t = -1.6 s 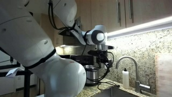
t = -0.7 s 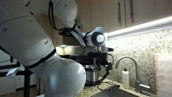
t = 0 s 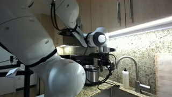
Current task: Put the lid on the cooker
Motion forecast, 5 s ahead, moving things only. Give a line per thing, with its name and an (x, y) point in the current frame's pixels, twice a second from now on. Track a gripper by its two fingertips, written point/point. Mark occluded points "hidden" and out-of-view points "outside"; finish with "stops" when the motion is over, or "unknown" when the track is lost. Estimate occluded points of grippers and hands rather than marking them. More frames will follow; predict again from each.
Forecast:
gripper: (110, 75)/(102, 72) (125, 83)/(114, 78) outside/(137, 87) outside outside outside outside outside outside outside outside

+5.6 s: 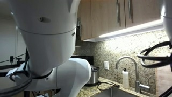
black cooker lid: hidden hidden hidden hidden hidden (169, 96) (159, 96) (149, 94) (138, 90) (127, 87) (119, 85)
gripper: outside outside outside outside outside (169, 94)/(167, 93) (155, 92)/(154, 91) (143, 88)/(142, 87) (131, 82)/(130, 81) (121, 79)/(120, 78) (114, 77)/(113, 77)

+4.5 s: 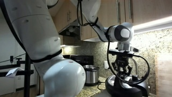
black cooker lid: (127, 86) (119, 85) (116, 83) (115, 83) (113, 81) (109, 76) (104, 71) (99, 72) (96, 70) (95, 66) (97, 65)
gripper: (120, 78)/(119, 78) (113, 77)/(113, 77) (110, 77)/(110, 76) (110, 76)/(110, 75) (108, 76)/(107, 76) (105, 71)/(104, 71) (100, 66)/(100, 66) (95, 68)/(95, 68) (93, 66)/(92, 66) (94, 63)/(93, 64) (94, 62)/(94, 63)

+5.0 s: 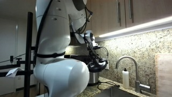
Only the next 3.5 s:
black cooker lid: (97, 65) (97, 66) (97, 66) (96, 65) (93, 63) (92, 62) stops
gripper: (94, 62)/(94, 63) (94, 62)/(94, 63) (96, 63)/(95, 63) (94, 63)/(94, 63) (89, 60)/(88, 60) (90, 61)/(90, 61) (88, 61)/(88, 61) (87, 61)/(87, 61)

